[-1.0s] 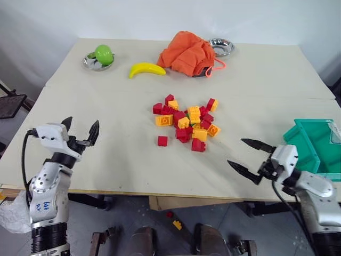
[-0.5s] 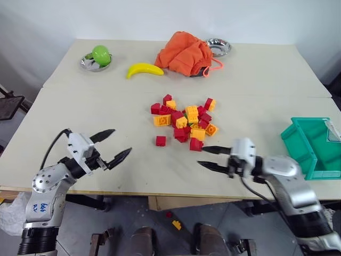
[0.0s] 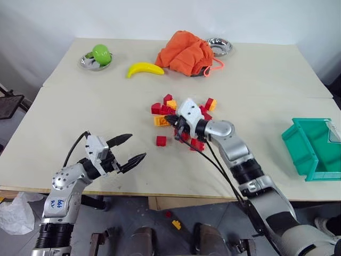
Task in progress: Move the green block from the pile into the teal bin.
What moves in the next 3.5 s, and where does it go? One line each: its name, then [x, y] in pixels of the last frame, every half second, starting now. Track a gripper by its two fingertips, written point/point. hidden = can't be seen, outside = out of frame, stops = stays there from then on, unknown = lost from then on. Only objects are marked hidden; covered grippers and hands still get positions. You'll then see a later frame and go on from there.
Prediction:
green block: hidden [184, 116] [186, 116] [188, 116] [186, 116] [186, 116] [221, 103] [273, 84]
red and yellow block: hidden [176, 117] [161, 124] [166, 127] [165, 127] [165, 127] [166, 127] [168, 127]
red block: [197, 145] [191, 144] [193, 150] [194, 150] stops
left gripper: [133, 134]/[147, 153] [127, 126]/[143, 142] [128, 125]/[144, 141] [124, 130]/[139, 148] [131, 131]/[143, 151] [132, 134]/[144, 154] [146, 132]/[158, 154] [166, 130]/[175, 156]
right gripper: [166, 116]/[164, 118] [204, 103]/[206, 110] [164, 130]/[162, 132] [222, 129]/[217, 138] [197, 110]/[185, 129] [184, 108]/[180, 119] [225, 98]/[217, 108] [282, 82]/[266, 91]

